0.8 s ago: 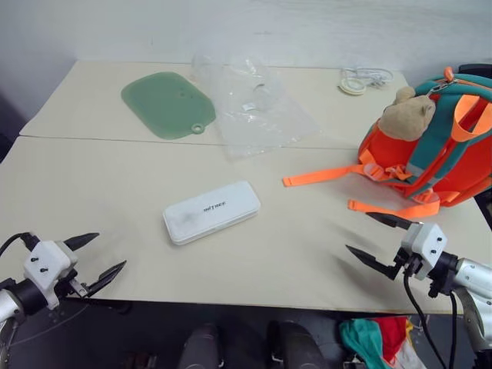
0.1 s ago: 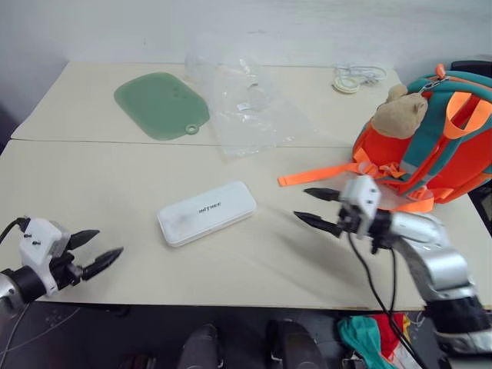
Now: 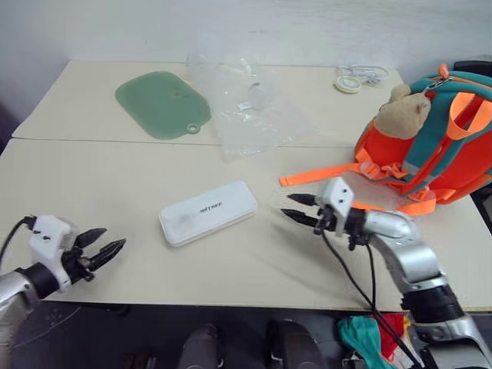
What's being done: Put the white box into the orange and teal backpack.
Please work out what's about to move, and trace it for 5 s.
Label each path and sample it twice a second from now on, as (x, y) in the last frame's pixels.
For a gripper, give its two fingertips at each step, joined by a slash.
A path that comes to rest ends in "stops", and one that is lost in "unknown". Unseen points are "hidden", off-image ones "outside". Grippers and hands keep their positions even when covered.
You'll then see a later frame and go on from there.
white box: (209, 213) (205, 213) (216, 216) (228, 219) (228, 220) (228, 219) (229, 216) (200, 192) (195, 186) (176, 182) (150, 178)
orange and teal backpack: (433, 141) (433, 141) (433, 141) (433, 141) (433, 141) (433, 141) (433, 141) (433, 141) (430, 138) (386, 143) (331, 150)
beige plush keychain: (404, 116) (404, 116) (404, 116) (404, 116) (404, 116) (404, 116) (404, 116) (404, 116) (399, 114) (347, 132) (282, 155)
left gripper: (107, 229)/(126, 240) (150, 221)/(156, 222) (156, 218)/(165, 222) (162, 215)/(174, 221) (180, 210)/(183, 221) (208, 206)/(203, 217) (217, 211)/(213, 218) (192, 197)/(186, 196) (186, 198)/(178, 191) (168, 195)/(160, 189) (146, 190)/(138, 185)
right gripper: (287, 196)/(281, 209) (252, 191)/(251, 193) (266, 202)/(265, 204) (280, 212)/(279, 215) (280, 212)/(279, 215) (275, 210)/(275, 213) (275, 210)/(275, 212) (378, 196)/(364, 204) (410, 161)/(393, 166) (368, 165)/(354, 169) (315, 178)/(303, 185)

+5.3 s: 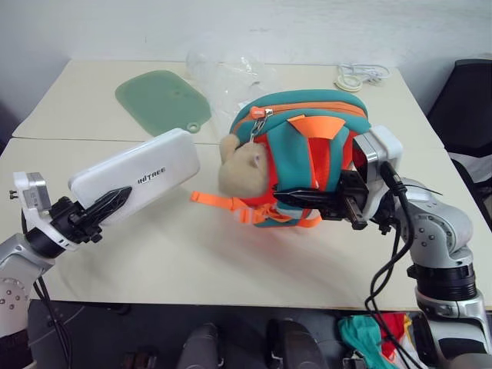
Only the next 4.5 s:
white box: (135, 176) (164, 165) (198, 164) hidden hidden hidden hidden hidden hidden hidden
orange and teal backpack: (298, 155) (304, 156) (309, 158) (305, 159) (298, 160) (301, 159) (300, 159) (298, 159) stops
beige plush keychain: (244, 169) (253, 173) (257, 180) (251, 180) (239, 173) (260, 172) (246, 159) (211, 141) (206, 181) (209, 200)
left gripper: (132, 188)/(125, 183) (156, 179)/(149, 173) (184, 179)/(177, 170) (201, 170)/(198, 174) (216, 143)/(219, 172) (231, 144)/(238, 186) (231, 139)/(236, 177) (198, 134)/(204, 154) (200, 177)/(206, 188) (181, 200)/(191, 220)

